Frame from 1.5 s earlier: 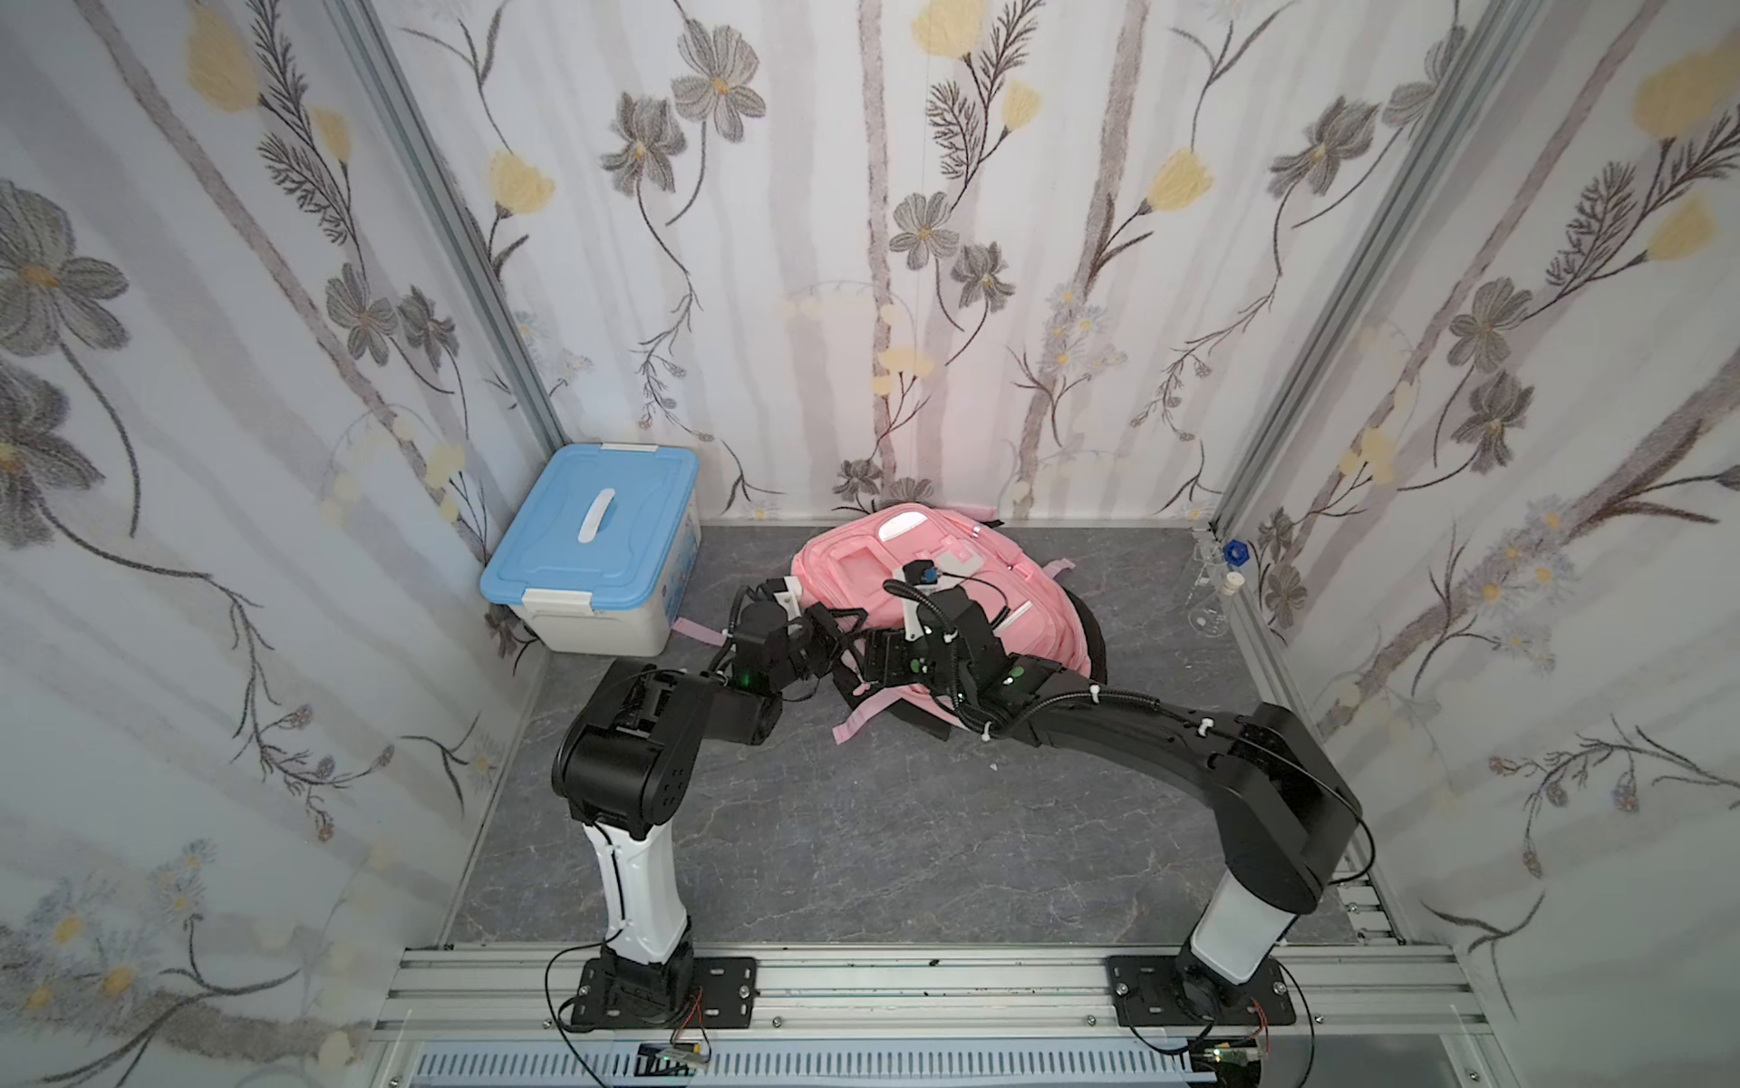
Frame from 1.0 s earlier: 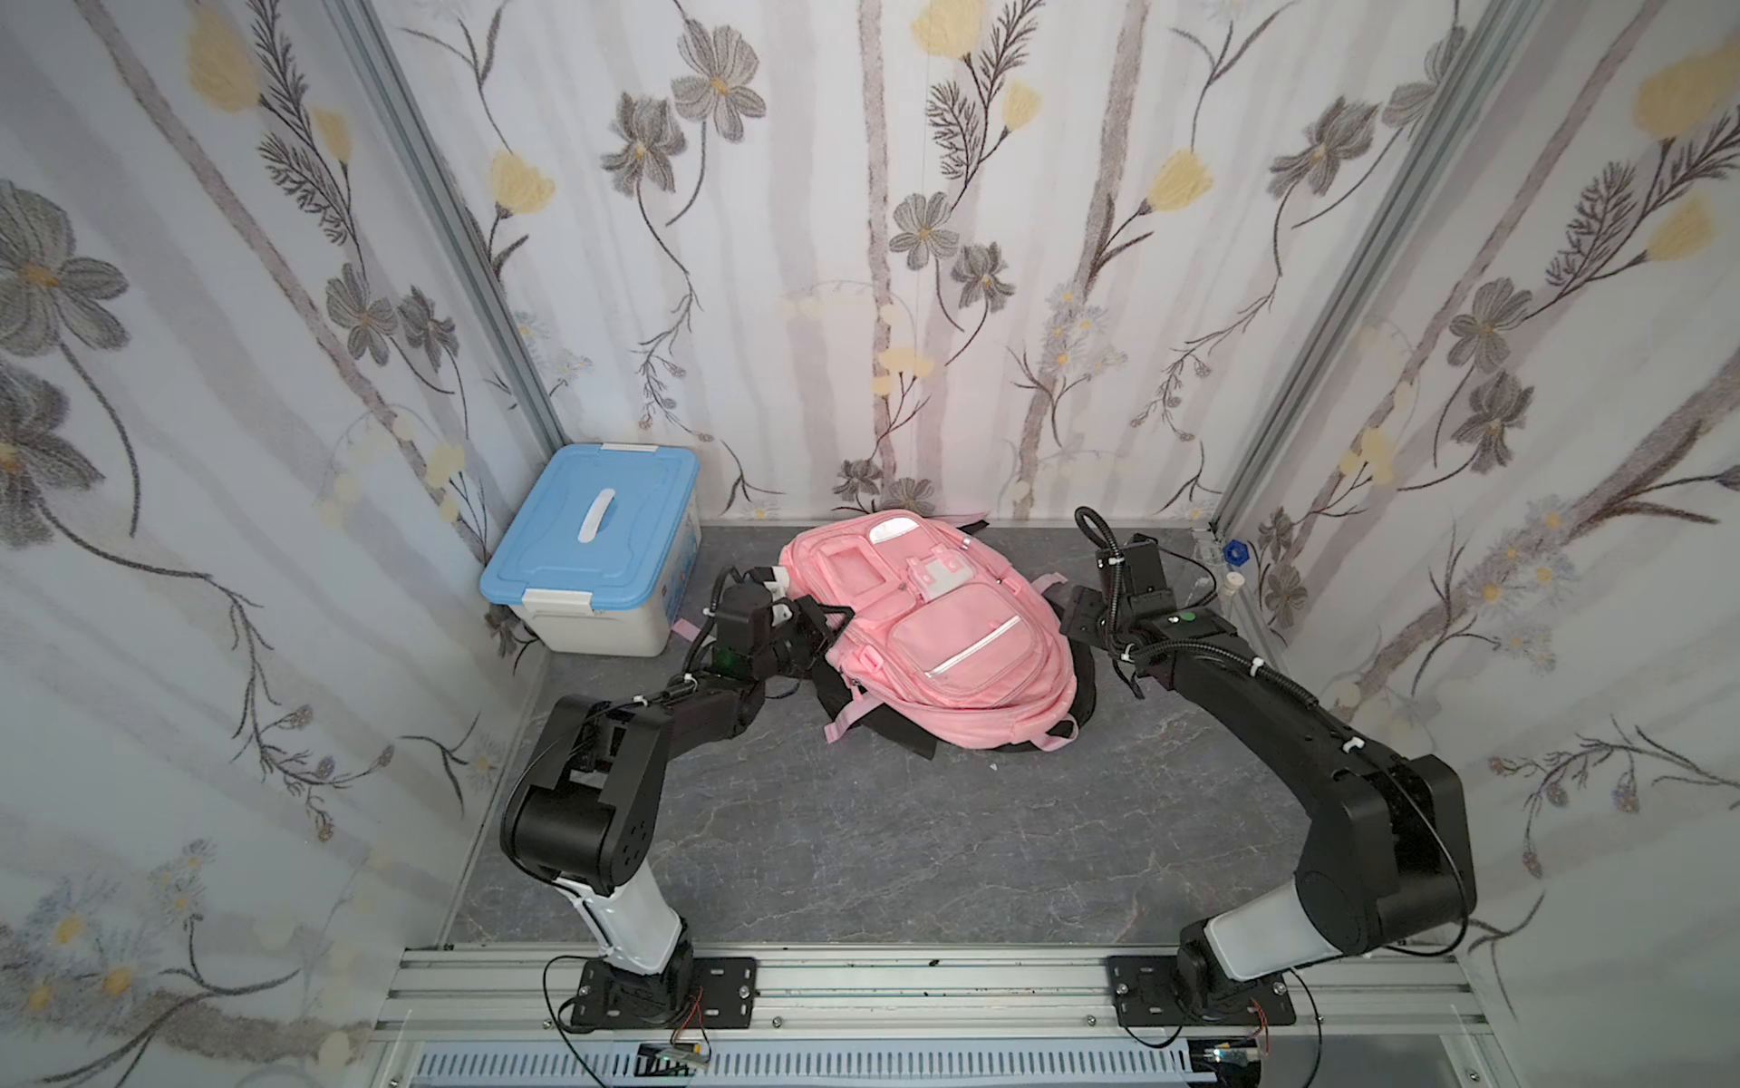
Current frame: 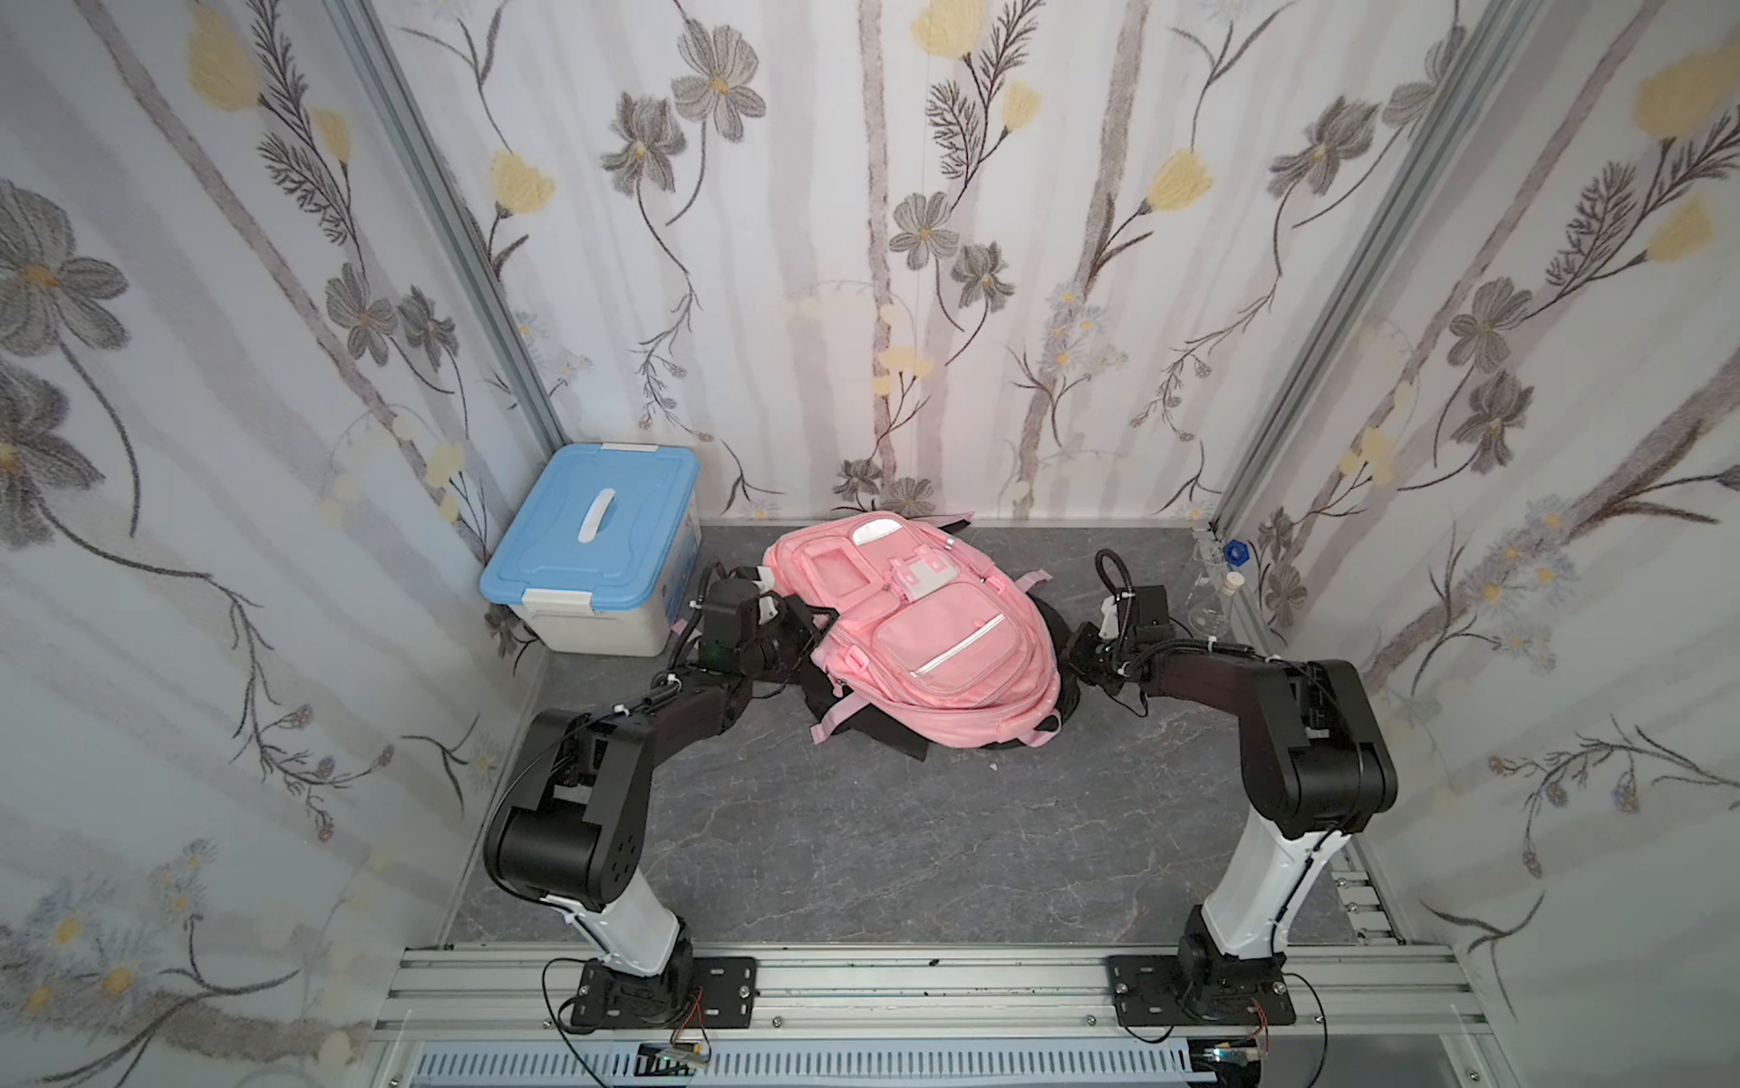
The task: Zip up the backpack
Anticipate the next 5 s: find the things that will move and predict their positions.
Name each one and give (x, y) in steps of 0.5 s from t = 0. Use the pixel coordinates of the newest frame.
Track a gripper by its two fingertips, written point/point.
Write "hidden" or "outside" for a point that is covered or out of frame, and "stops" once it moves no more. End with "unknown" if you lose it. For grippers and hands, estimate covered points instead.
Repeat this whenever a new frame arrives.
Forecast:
pink backpack: (916, 628) (914, 637) (912, 646) (921, 650) (938, 650) (938, 645) (938, 645) (945, 642) (953, 639) stops
black backpack: (941, 664) (979, 566) (1018, 469) (978, 489) (886, 588) (905, 645) (908, 650) (916, 644) (924, 637) stops
robot's left gripper: (833, 614)/(835, 612) (816, 629)/(819, 626) (827, 655)/(830, 653) (832, 670)/(834, 667) (819, 689)/(850, 657) (792, 680)/(830, 642) (752, 695)/(797, 655) (746, 756)/(789, 708) (773, 693)/(809, 647) (767, 732)/(801, 681) (795, 692)/(829, 645)
robot's right gripper: (1060, 654)/(1062, 656) (1076, 538)/(1079, 539) (1053, 428)/(1056, 428) (1002, 370)/(1005, 370) (979, 535)/(982, 535) (975, 652)/(1011, 657) (972, 682)/(1020, 665) (891, 653)/(921, 642) (926, 642)/(959, 643) (938, 628)/(974, 637) (936, 630)/(971, 639)

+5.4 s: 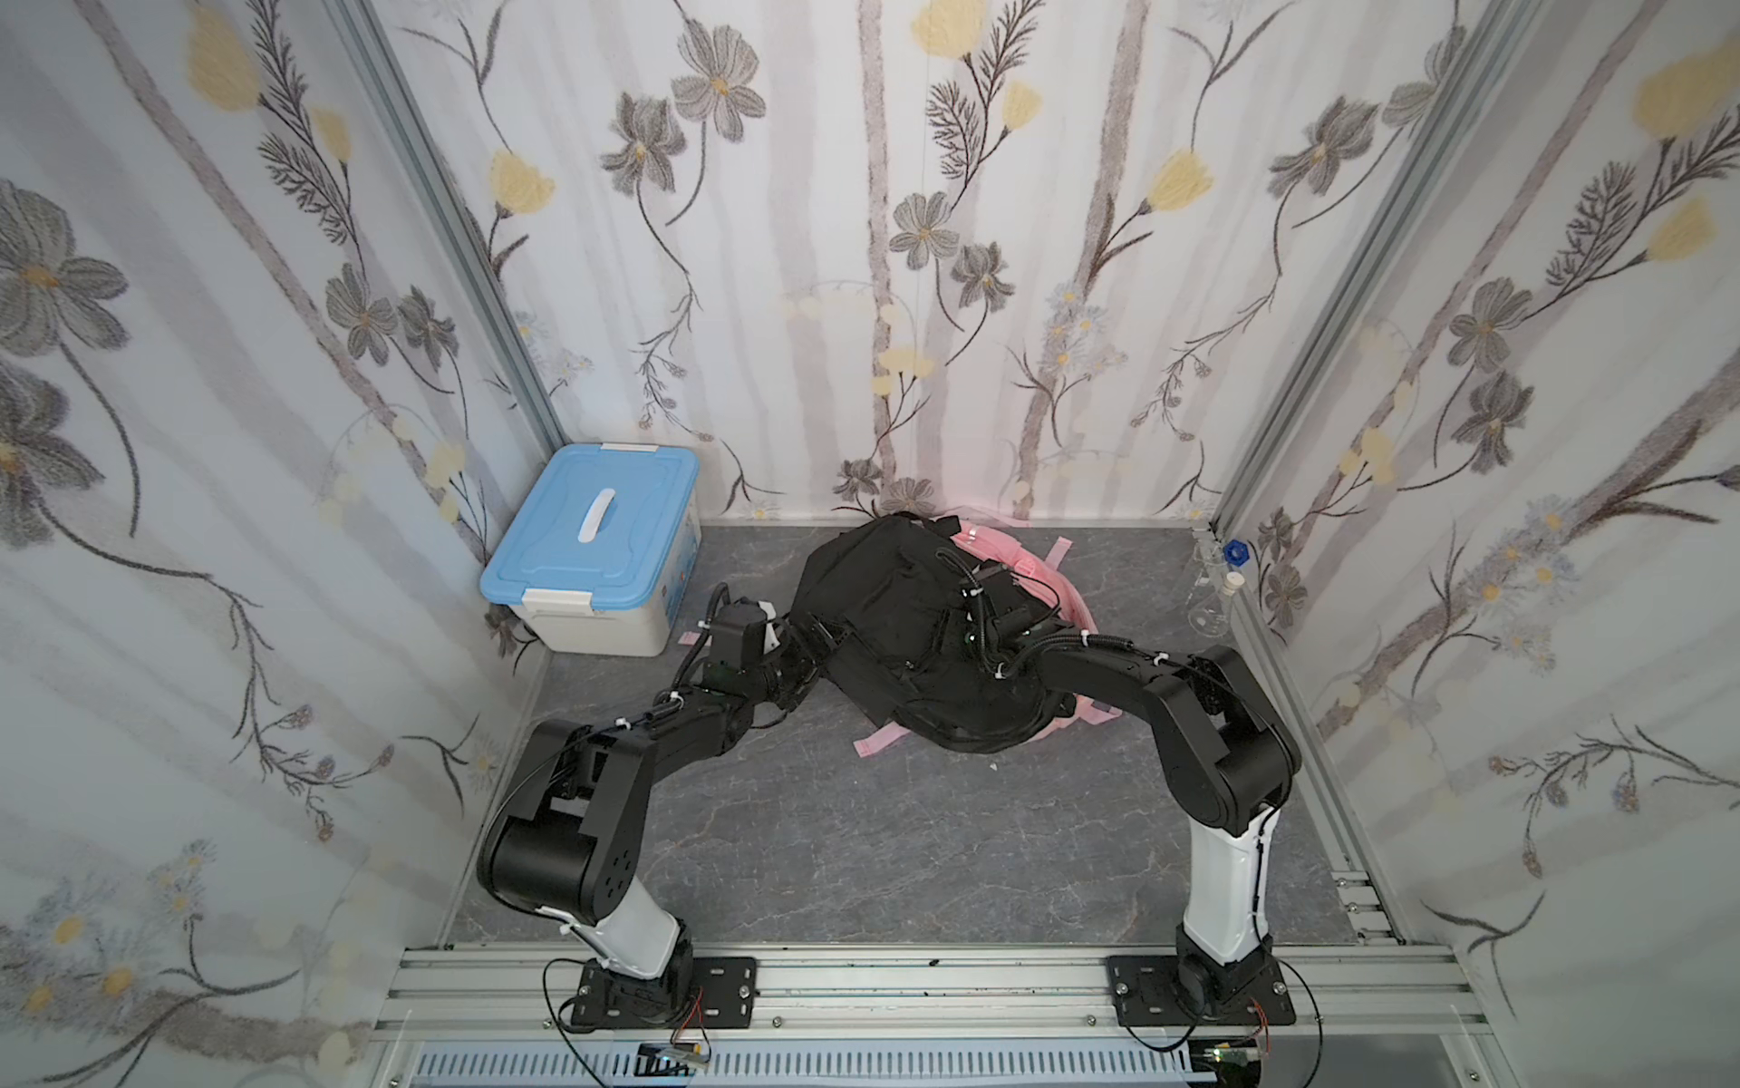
robot's left gripper: (819, 672)/(848, 630) (838, 634)/(841, 628) stops
robot's right gripper: (933, 638)/(966, 647) (932, 657)/(966, 661) (909, 652)/(939, 642) (848, 646)/(873, 634) (849, 661)/(873, 648) (849, 658)/(872, 645) (874, 633)/(897, 621) (876, 644)/(898, 633) (878, 652)/(884, 649) (905, 636)/(906, 635) (934, 611)/(935, 610)

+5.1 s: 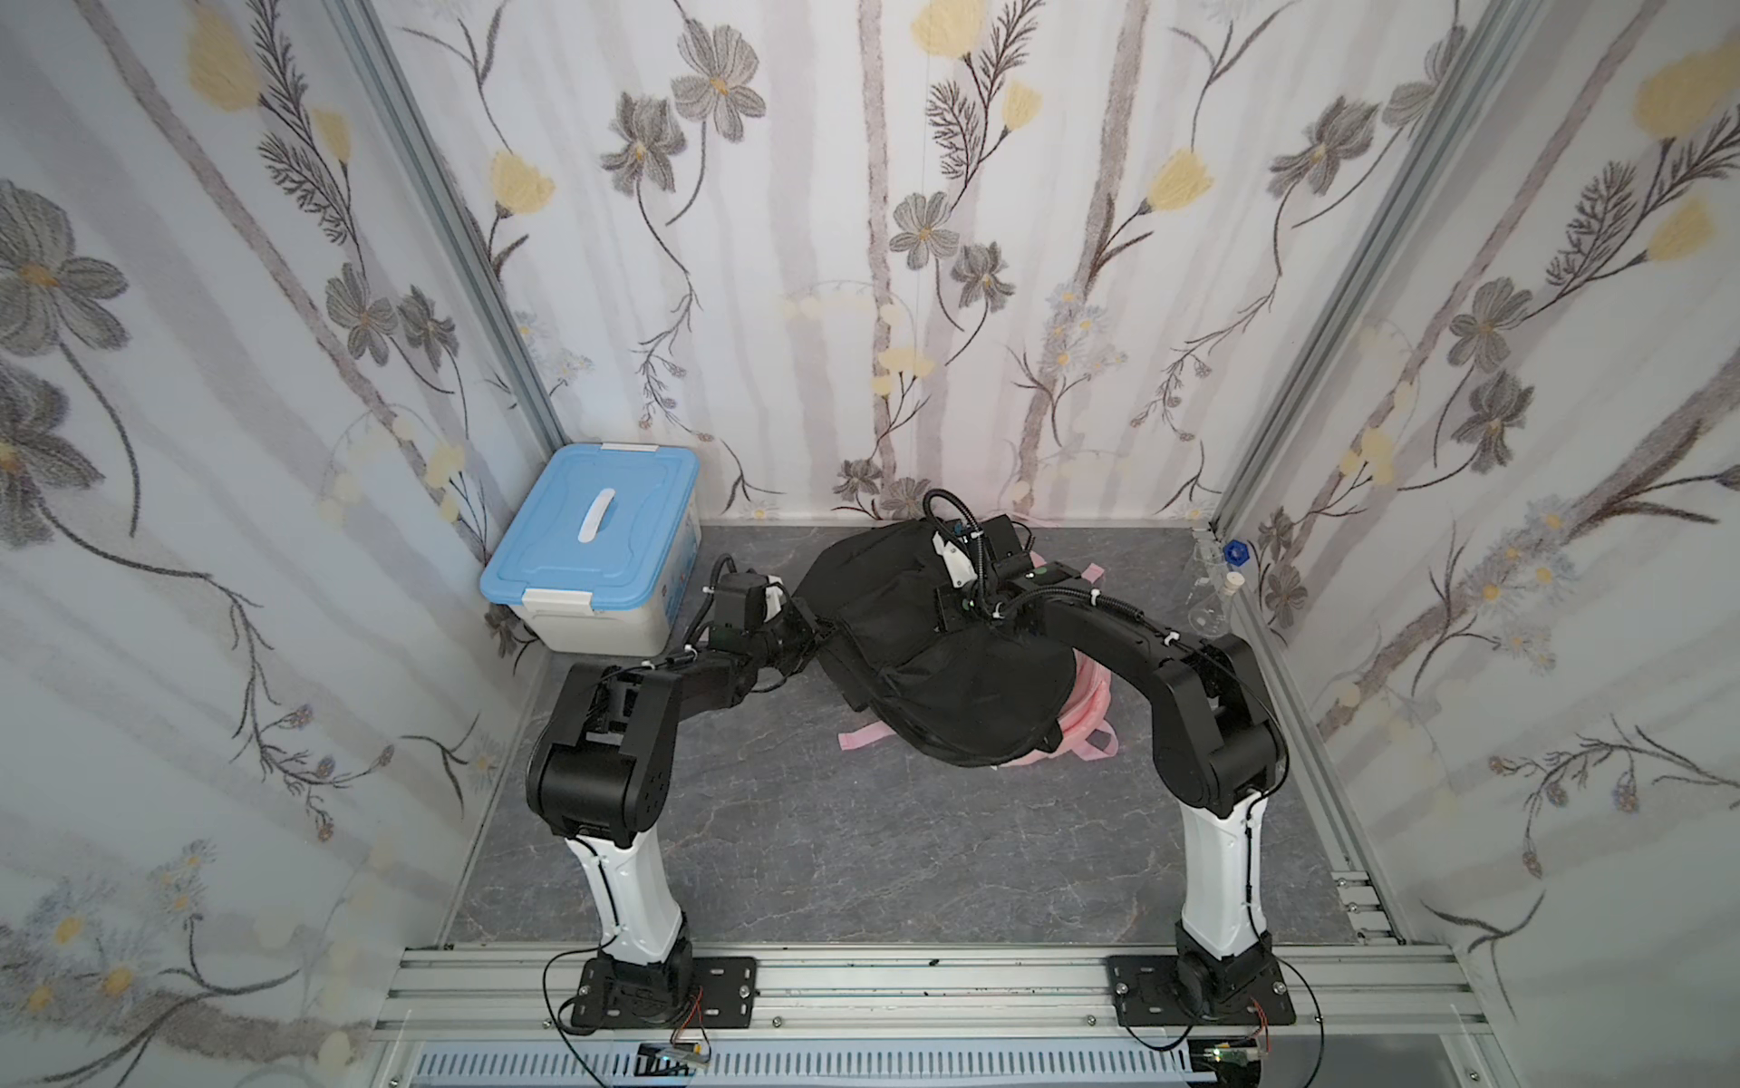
pink backpack: (968, 642) (968, 642) (968, 642) (968, 642) (968, 642) (968, 642) (963, 652) (960, 665) (960, 675) stops
robot's left gripper: (839, 627)/(840, 625) (838, 627)/(840, 625) (838, 626)/(839, 625) (826, 636)/(840, 614) (823, 672)/(861, 630) (863, 710)/(893, 672) (861, 651)/(863, 649) (827, 626)/(857, 589) (830, 705)/(874, 664) (850, 761)/(892, 712) (840, 807)/(880, 753)
robot's right gripper: (941, 605)/(941, 605) (968, 585)/(970, 585) (994, 570)/(994, 570) (1009, 539)/(1044, 539) (1057, 615)/(1091, 620) (1039, 619)/(1065, 625) (1037, 648)/(1037, 648) (994, 677)/(1009, 680) (1035, 659)/(1065, 670) (1052, 669)/(1083, 679) (1049, 677)/(1077, 687)

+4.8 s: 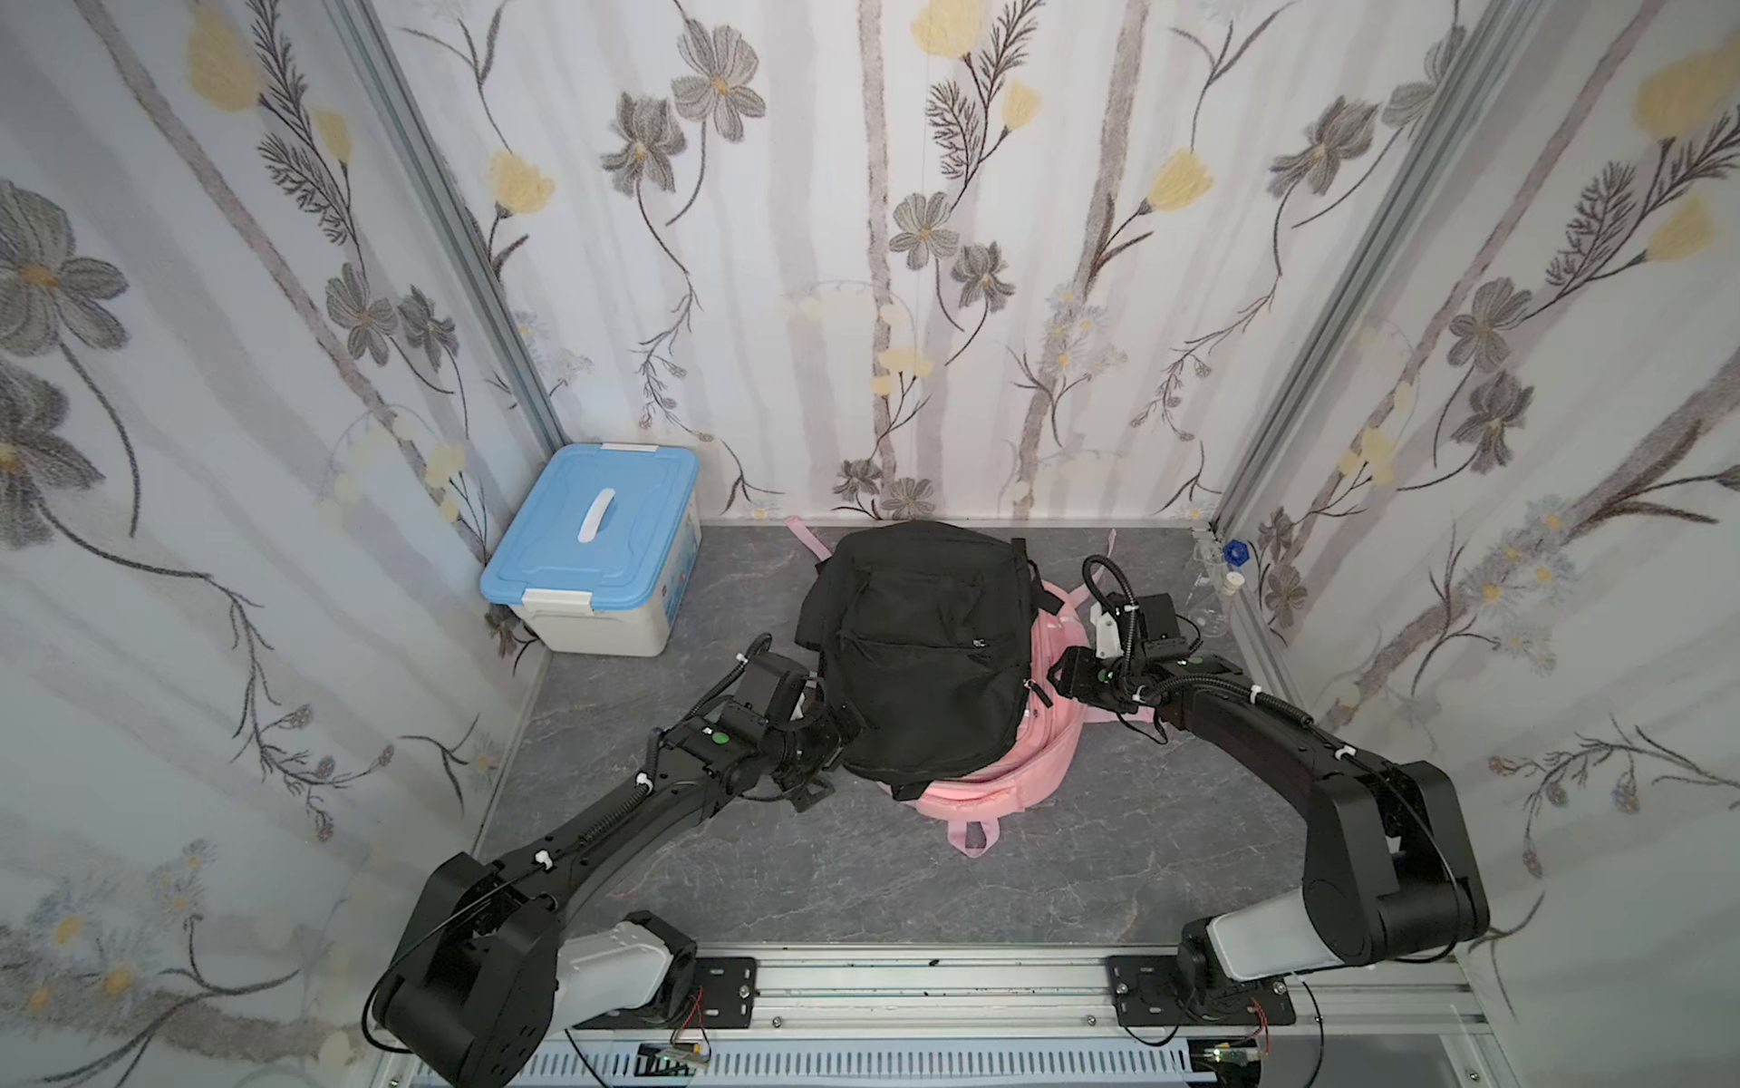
black backpack: (922, 653) (922, 653) (932, 628) (931, 620) (930, 615) (930, 615) (923, 613) (906, 612) (897, 607) (899, 610) (916, 607)
robot's left gripper: (841, 783)/(883, 730) (863, 760)/(898, 713) (879, 702)/(879, 701) (861, 667)/(862, 666) (862, 663)/(863, 661) (860, 657)/(861, 655) (860, 659)/(860, 657) (856, 687)/(881, 644) (848, 731)/(879, 684) (854, 716)/(883, 672) (874, 676)/(876, 673)
robot's right gripper: (1049, 675)/(1078, 684) (1040, 679)/(1068, 688) (1029, 676)/(1057, 687) (1007, 663)/(1040, 678) (965, 673)/(996, 699) (976, 688)/(1008, 719) (950, 679)/(972, 707) (937, 676)/(938, 679) (939, 655)/(940, 658) (931, 660)/(931, 663) (918, 645)/(940, 670)

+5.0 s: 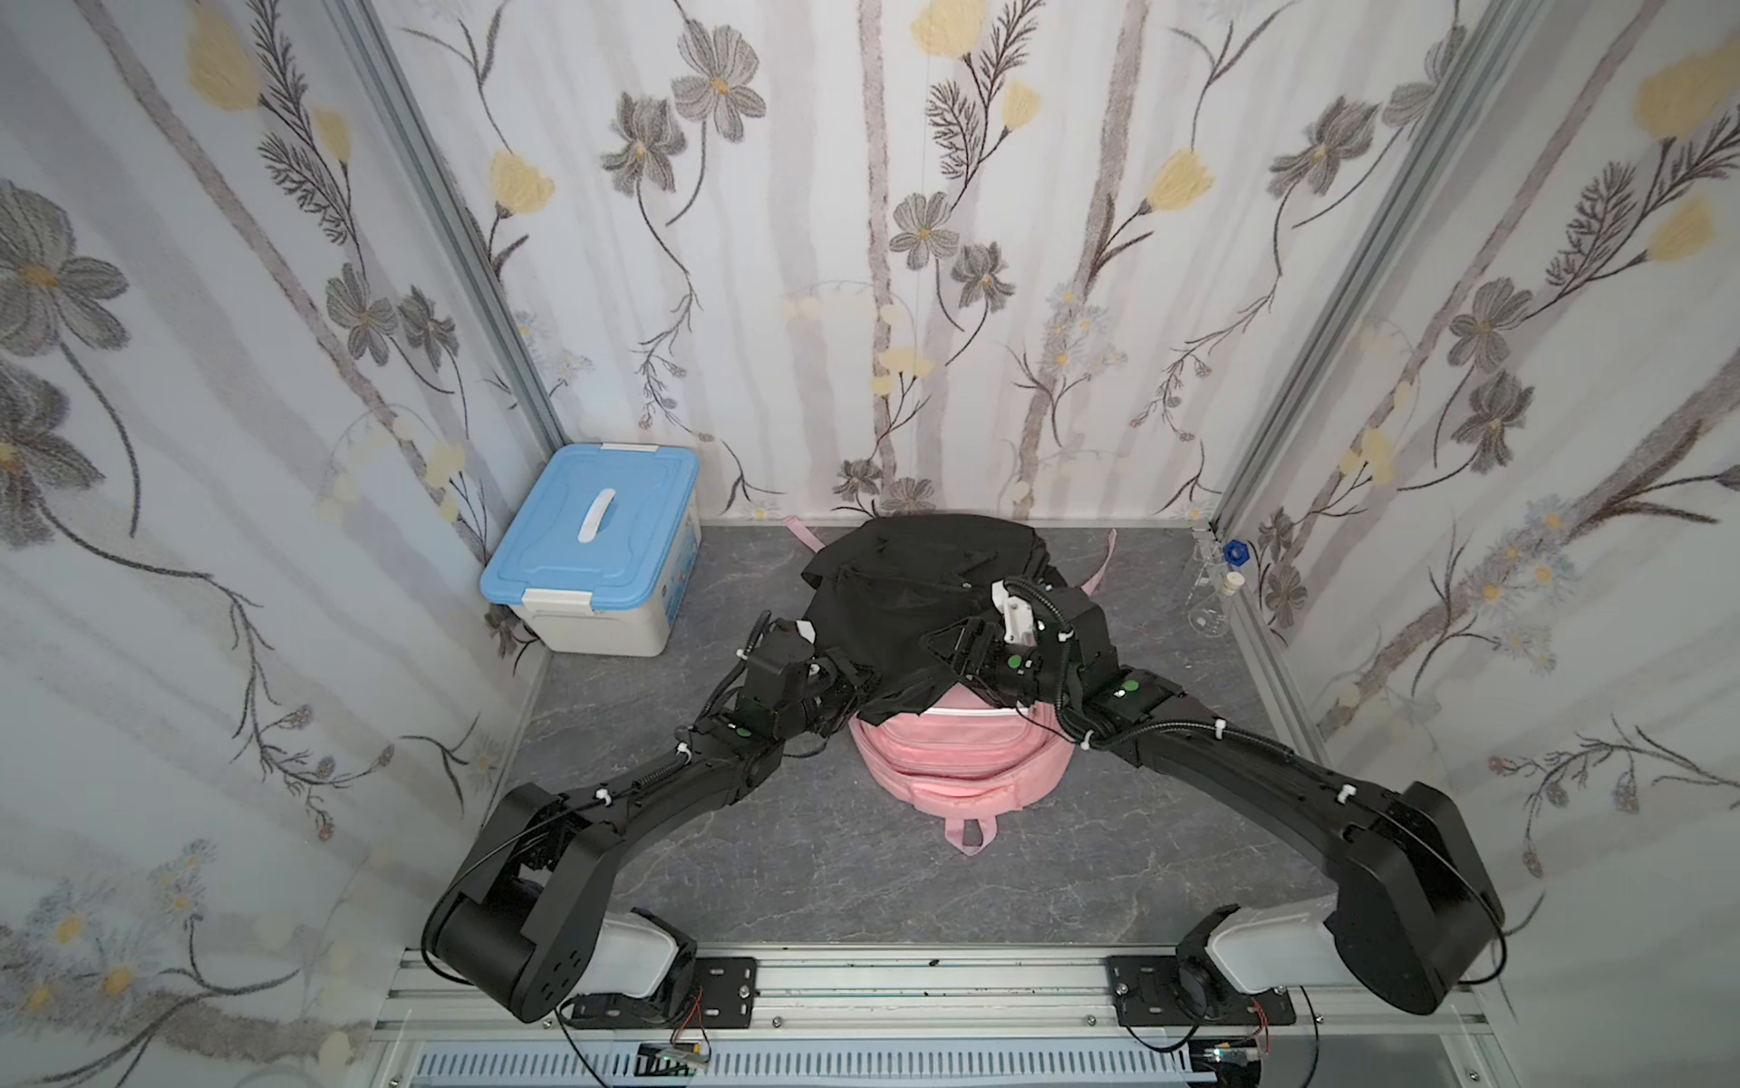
robot's left gripper: (875, 673)/(877, 671) (856, 648)/(858, 646) stops
robot's right gripper: (922, 642)/(946, 664) (1029, 641)/(1067, 645) (981, 636)/(1000, 639) (976, 651)/(994, 656) (976, 629)/(986, 633) (982, 637)/(985, 638) (1002, 631)/(1002, 631) (1006, 645)/(1007, 645) (989, 653)/(990, 653) (974, 659)/(975, 659) (956, 670)/(957, 670)

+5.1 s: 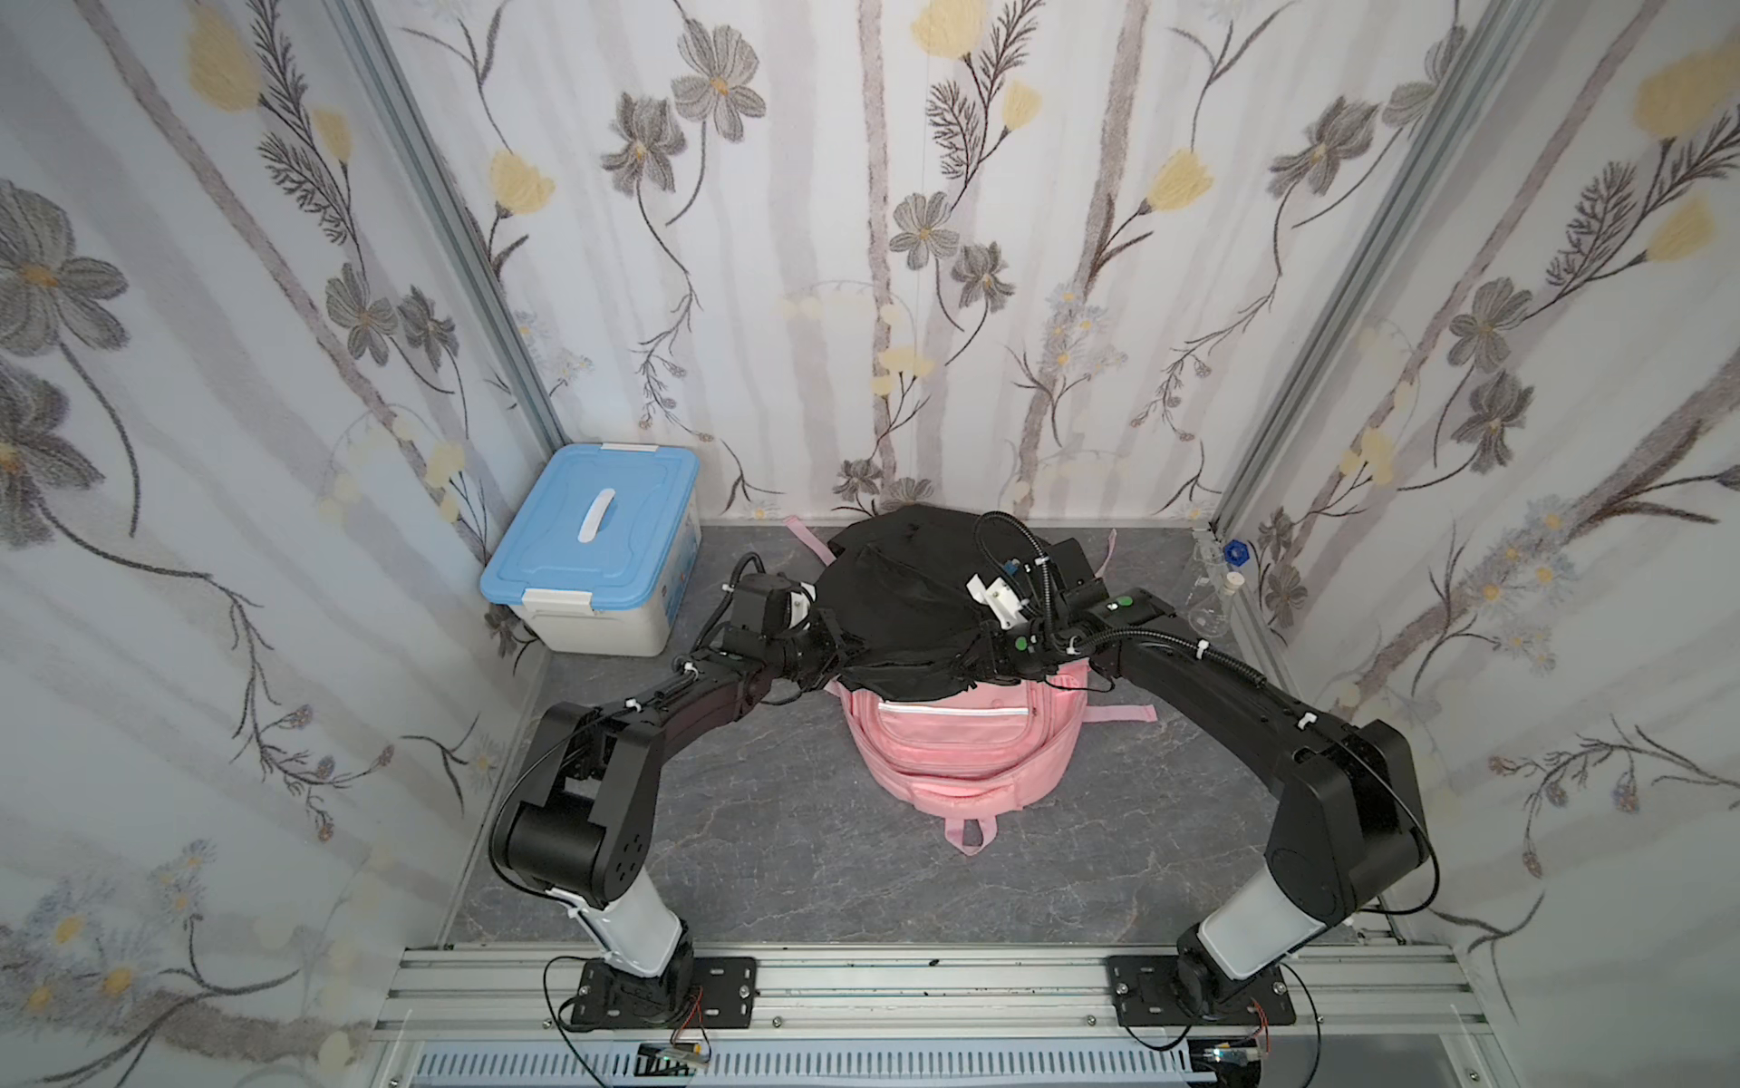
robot's right gripper: (953, 671)/(954, 672) (938, 677)/(939, 677) (917, 680)/(918, 680) (894, 685)/(894, 685) (871, 686)/(872, 686) (857, 688)/(858, 688) (894, 704)/(895, 704) (951, 707)/(952, 707) (952, 704)/(953, 704) (931, 702)/(932, 702) (910, 700)/(911, 700)

